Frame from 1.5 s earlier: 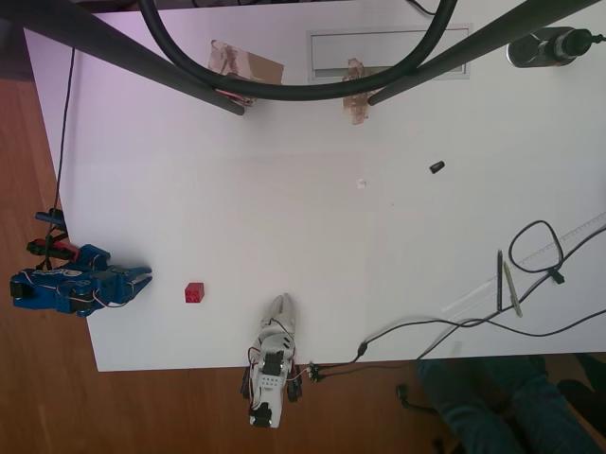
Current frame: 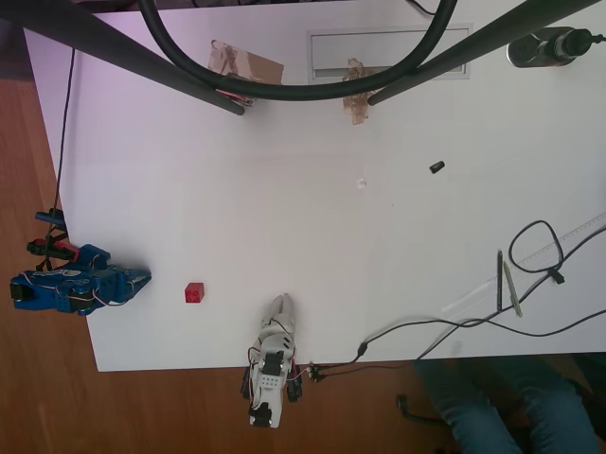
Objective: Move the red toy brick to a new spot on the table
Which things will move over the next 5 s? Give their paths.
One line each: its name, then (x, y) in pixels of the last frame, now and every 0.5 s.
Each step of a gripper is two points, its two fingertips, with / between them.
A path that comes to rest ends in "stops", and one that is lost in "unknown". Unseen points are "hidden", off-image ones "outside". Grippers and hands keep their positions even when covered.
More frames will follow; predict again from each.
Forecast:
red toy brick: (194, 292) (194, 292) (194, 292) (194, 292) (194, 292) (194, 292) (197, 292) (211, 268) (236, 258) (247, 251) (247, 246)
gripper: (153, 274)/(153, 274) (153, 274)/(153, 274) (157, 279)/(157, 279) (179, 295)/(180, 289) (198, 309)/(202, 288) (199, 308)/(204, 288) (198, 299)/(201, 288) (217, 270)/(218, 258) (242, 262)/(245, 252) (252, 257)/(257, 249) (251, 257)/(260, 246)

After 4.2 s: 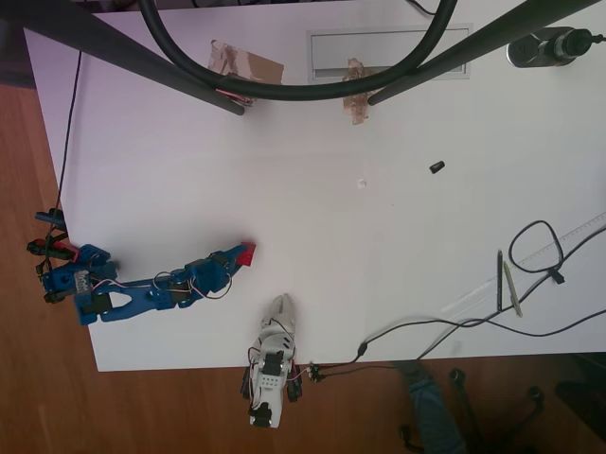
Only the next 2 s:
gripper: (250, 260)/(254, 252) (252, 255)/(258, 248) (245, 274)/(253, 265) (181, 297)/(181, 295) (149, 283)/(149, 283)

